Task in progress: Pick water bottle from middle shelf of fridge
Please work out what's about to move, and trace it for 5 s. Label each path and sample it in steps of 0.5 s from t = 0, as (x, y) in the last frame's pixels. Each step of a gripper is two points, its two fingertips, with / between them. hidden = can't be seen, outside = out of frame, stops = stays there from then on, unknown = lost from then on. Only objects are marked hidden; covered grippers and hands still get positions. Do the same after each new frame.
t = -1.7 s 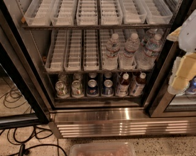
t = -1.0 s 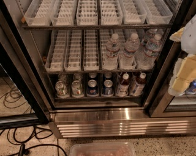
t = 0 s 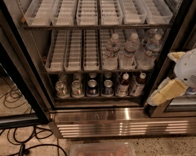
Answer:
yellow two-finger gripper: (149, 103)/(168, 55) (144, 102)/(168, 58) (139, 101)/(167, 60) (134, 98)/(167, 61) (131, 90)/(168, 57) (128, 82)/(169, 52) (126, 78)/(170, 50) (127, 74)/(168, 50) (134, 68)/(159, 54) (135, 67)/(158, 54) (134, 67)/(163, 51)

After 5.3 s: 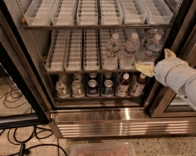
yellow two-finger gripper: (135, 65)/(165, 50) (137, 60)/(172, 46) (138, 59)/(175, 45) (140, 58)/(169, 46) (140, 58)/(164, 47) (136, 59)/(166, 46) (136, 58)/(165, 46) (136, 57)/(164, 46) (136, 56)/(164, 45) (137, 56)/(162, 46) (136, 56)/(161, 46)

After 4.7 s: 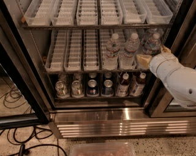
clear water bottle: (149, 51) (149, 51) (149, 51) (148, 51) (147, 50) (147, 49) (145, 49) (145, 49) (145, 49) (146, 49) (147, 50)
yellow two-finger gripper: (137, 56)/(161, 46) (136, 56)/(161, 46) (136, 56)/(161, 46) (135, 55)/(160, 44) (136, 53)/(159, 43) (137, 52)/(157, 43) (137, 52)/(155, 43) (137, 52)/(154, 44) (138, 51)/(155, 43) (138, 50)/(156, 43) (139, 51)/(158, 44)

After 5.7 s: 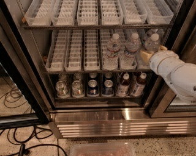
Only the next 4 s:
clear water bottle: (149, 51) (148, 51) (148, 51) (147, 48) (147, 44) (138, 58) (134, 67) (135, 75) (137, 81)
clear water bottle: (147, 44) (147, 44) (147, 44) (147, 44) (148, 45) (149, 52) (150, 55) stops
yellow two-finger gripper: (141, 51)/(160, 47) (140, 51)/(160, 46) (140, 51)/(160, 45) (139, 48)/(159, 41) (138, 45)/(158, 37) (128, 60)/(149, 51) (124, 70)/(146, 59) (125, 79)/(148, 65) (129, 89)/(152, 72)

